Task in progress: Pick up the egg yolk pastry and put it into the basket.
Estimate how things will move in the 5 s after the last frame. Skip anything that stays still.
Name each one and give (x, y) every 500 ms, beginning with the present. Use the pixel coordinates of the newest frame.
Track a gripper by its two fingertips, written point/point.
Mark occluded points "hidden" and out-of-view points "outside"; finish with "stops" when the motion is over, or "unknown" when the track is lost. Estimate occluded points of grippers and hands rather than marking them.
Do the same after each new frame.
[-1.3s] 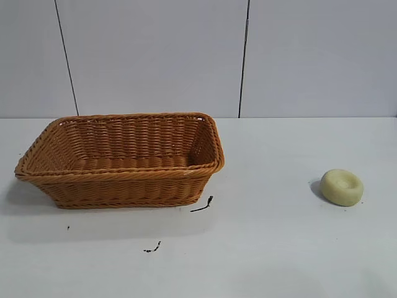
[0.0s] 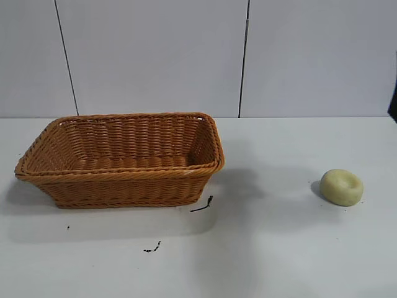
pale yellow egg yolk pastry: (342, 188) (342, 188) (342, 188) (342, 188) (344, 143) (307, 75) (212, 78) (138, 126) (136, 149) (135, 157) (135, 157)
black robot gripper: outside (345, 150)/(390, 146) (325, 177)/(375, 173) (323, 194)/(362, 187) (336, 151)/(361, 140) (299, 83)/(322, 70) (205, 87)/(224, 74) (133, 136)/(149, 124) (114, 123)/(151, 112) (138, 97)/(189, 87) (243, 78)/(288, 72)

